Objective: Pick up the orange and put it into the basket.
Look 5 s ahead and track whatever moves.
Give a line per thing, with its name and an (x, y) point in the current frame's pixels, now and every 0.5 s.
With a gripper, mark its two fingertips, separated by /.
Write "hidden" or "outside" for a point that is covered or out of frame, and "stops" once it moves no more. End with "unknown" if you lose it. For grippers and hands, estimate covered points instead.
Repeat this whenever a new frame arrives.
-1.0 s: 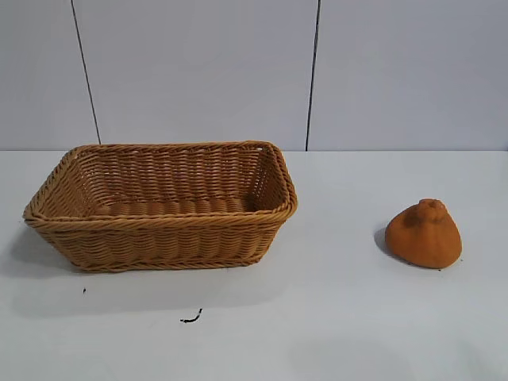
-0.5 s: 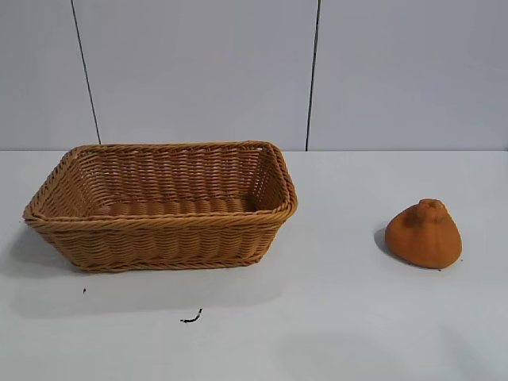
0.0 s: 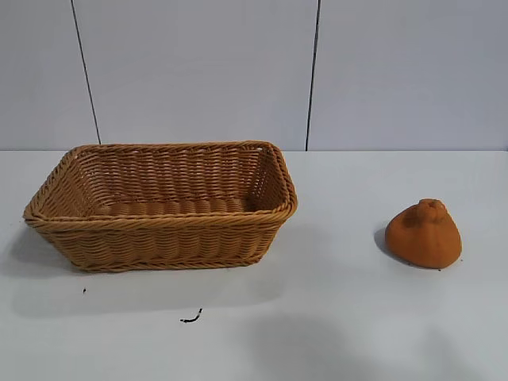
orange with knobby top: (424, 234) (424, 234) (424, 234) (424, 230) (426, 184) (412, 76) (273, 64) (211, 131) (203, 171) (195, 210) (194, 211)
black robot gripper: outside (457, 116)/(506, 124) (403, 183)/(485, 192) (392, 221)/(460, 230) (426, 179)/(449, 168) (414, 71)/(441, 58) (275, 60)/(301, 48) (230, 104)/(262, 95) (254, 96)/(304, 90) (278, 88)/(347, 86) (376, 88)/(432, 90)

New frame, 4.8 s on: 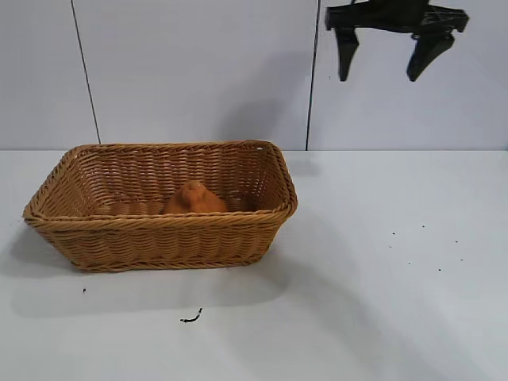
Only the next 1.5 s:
black robot gripper: (343, 81)/(413, 81) (412, 96)/(454, 99) (480, 110)/(495, 117) outside

